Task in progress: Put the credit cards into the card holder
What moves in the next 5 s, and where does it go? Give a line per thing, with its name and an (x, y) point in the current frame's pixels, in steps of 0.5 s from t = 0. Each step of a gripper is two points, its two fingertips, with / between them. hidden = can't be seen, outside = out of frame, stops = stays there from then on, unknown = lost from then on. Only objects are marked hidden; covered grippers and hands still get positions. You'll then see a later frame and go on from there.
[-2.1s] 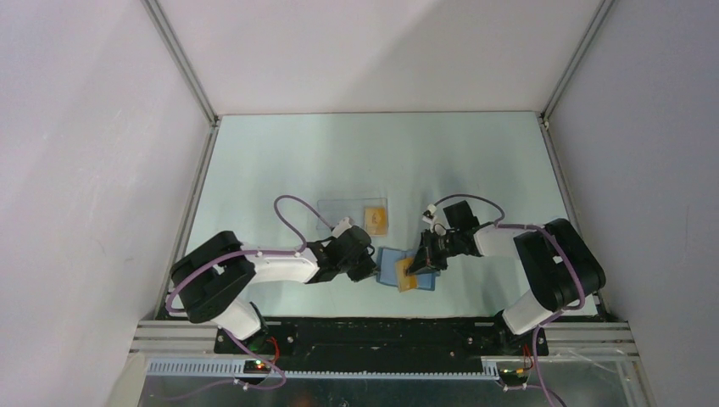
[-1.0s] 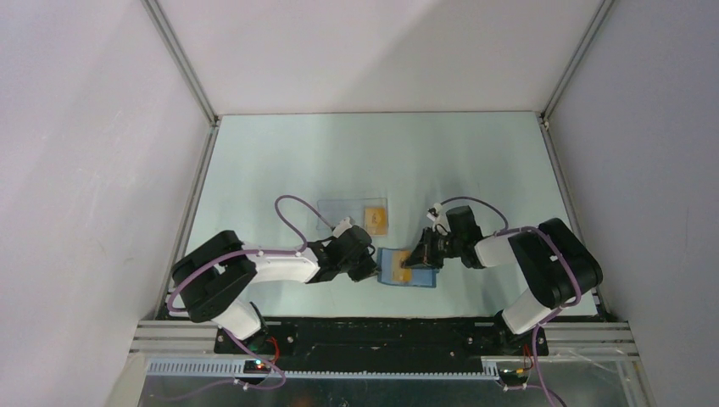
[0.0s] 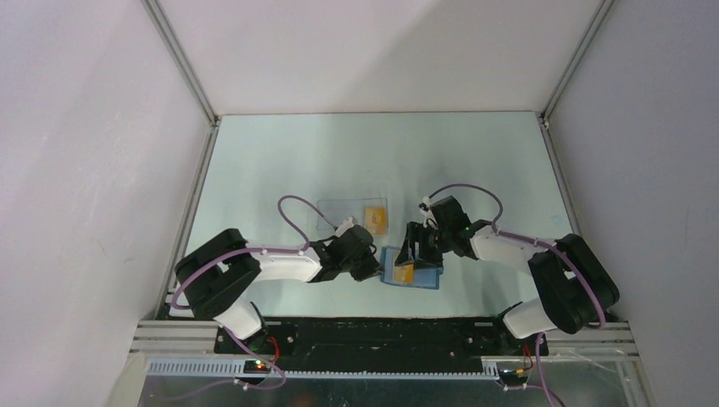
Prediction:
robot's left gripper: (383, 270)/(383, 270) (383, 270)/(383, 270) (383, 271)/(383, 271) (381, 273)/(381, 273) (381, 273)/(381, 273) (381, 274)/(381, 274) (365, 273)/(380, 267) (332, 236)/(344, 229) (350, 204)/(356, 202) (357, 222)/(364, 219) (364, 225)/(368, 224)
robot's right gripper: (397, 263)/(413, 266) (396, 266)/(404, 268) (395, 268)/(406, 270) (415, 268)/(429, 270) (422, 273)/(426, 273) (405, 267)/(412, 268) (389, 272)/(396, 274) (380, 264)/(385, 265) (377, 252)/(382, 253) (383, 221)/(389, 223) (381, 219)/(386, 221)

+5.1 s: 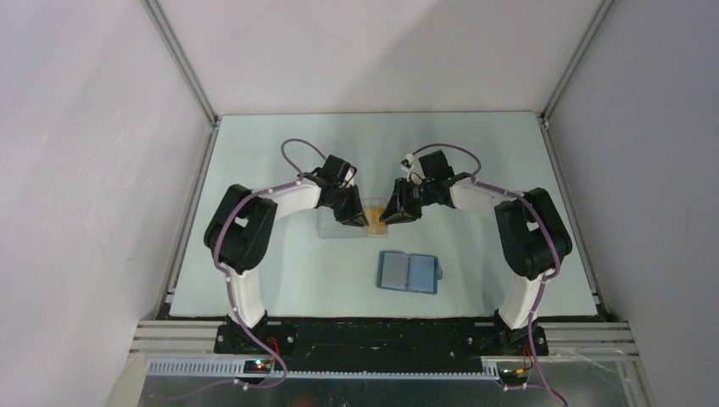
robot's left gripper: (365, 225)/(367, 224) (371, 220)/(371, 220) (362, 221)/(366, 220) (364, 223)/(365, 223) (363, 224)/(367, 223) (368, 220)/(372, 218) (370, 219)/(374, 218) (372, 222)/(375, 221) (375, 221)/(376, 221) (376, 222)/(377, 222) (380, 223)/(382, 223)
robot's right gripper: (381, 219)/(386, 221) (381, 220)/(385, 222) (380, 220)/(385, 223) (380, 221)/(384, 223) (380, 223)/(385, 225) (381, 220)/(387, 223) (393, 210)/(398, 212) (392, 220)/(396, 223) stops

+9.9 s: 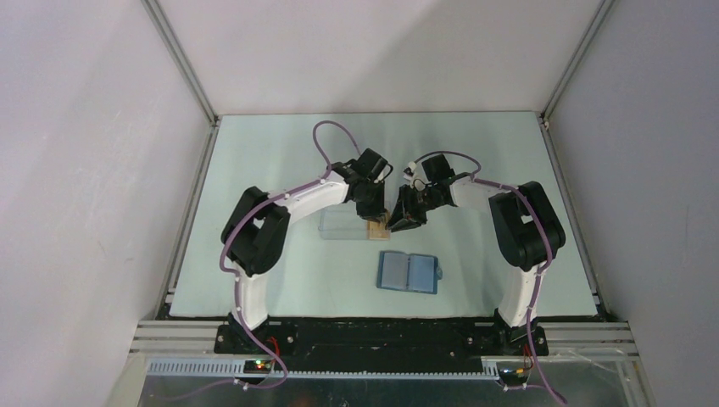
orange credit card: (380, 221) (378, 217) (380, 209) (393, 214) (407, 220) (411, 226) (416, 262) (414, 265) (413, 263) (409, 269) (407, 273)
robot's left gripper: (383, 221)/(384, 221) (378, 219)/(378, 219) (370, 202)/(370, 202) (399, 223)/(399, 223) (405, 224)/(405, 224) (395, 238)/(402, 234) (363, 274)/(376, 267) (372, 271)/(373, 270) stops
robot's right gripper: (387, 228)/(390, 230) (384, 227)/(394, 231) (401, 205)/(412, 209) (412, 220)/(413, 222) (409, 227)/(409, 227) (410, 230)/(410, 230) (415, 271)/(415, 271) (413, 264)/(413, 264) (412, 265)/(412, 265) (406, 273)/(406, 273) (405, 278)/(405, 278)

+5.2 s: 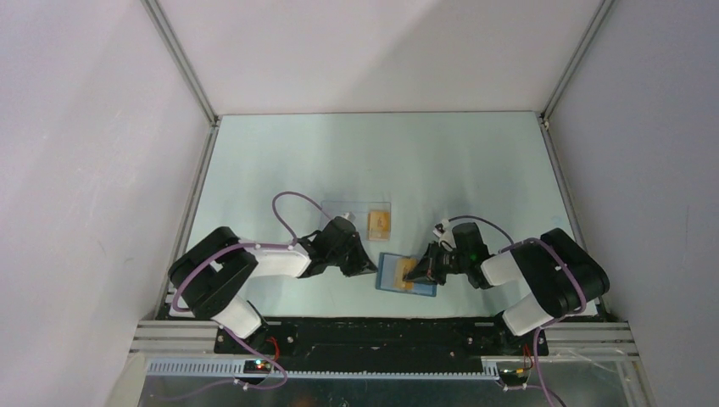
blue card holder: (407, 274) (408, 275) (409, 275) (408, 275) (409, 276) (413, 277) (414, 278) (413, 279) (414, 281) (418, 281) (424, 282)
robot's left gripper: (376, 269)/(376, 269) (377, 268)/(377, 268) (380, 271)/(380, 271) (380, 269)/(380, 269) (378, 269)/(378, 269) (379, 268)/(379, 268) (384, 266)/(384, 266) (384, 266)/(384, 266) (379, 275)/(390, 267) (384, 277)/(394, 269) (391, 277)/(402, 271)
robot's right gripper: (404, 279)/(404, 279) (397, 278)/(401, 281) (395, 275)/(408, 280) (386, 276)/(401, 282) (385, 277)/(405, 282) (390, 281)/(412, 285) (398, 283)/(411, 285) (393, 287)/(406, 288) (394, 279)/(413, 278) (421, 274)/(426, 274) (424, 279)/(425, 279)

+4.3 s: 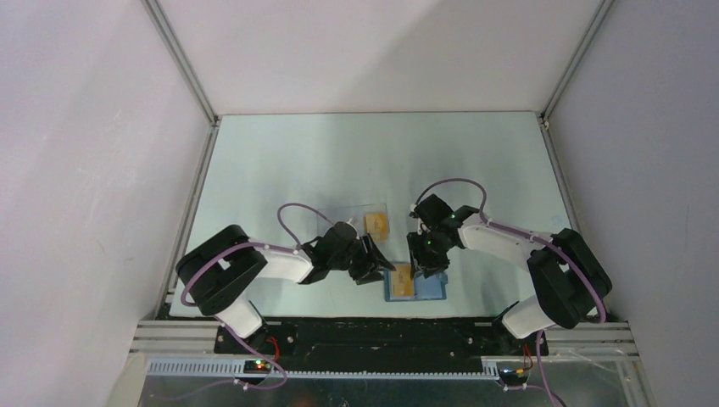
blue card holder: (416, 281) (422, 282) (428, 282) (431, 282) (430, 281) (423, 282) (417, 282) stops
robot's left gripper: (383, 277)/(394, 269) (388, 277)/(399, 270) (411, 273)/(419, 268) (430, 276)/(439, 270) (417, 276)/(425, 269) (378, 260)/(388, 255) (401, 270)/(408, 269) (399, 277)/(401, 276) stops
robot's right gripper: (413, 277)/(423, 276) (425, 279)/(427, 279) (422, 280)/(423, 280) (433, 278)/(434, 278) (430, 275)/(430, 275) (402, 278)/(403, 278) (415, 270)/(425, 272) (432, 276)/(443, 279) (436, 280)/(436, 280) (431, 277)/(431, 277) (419, 276)/(429, 279)

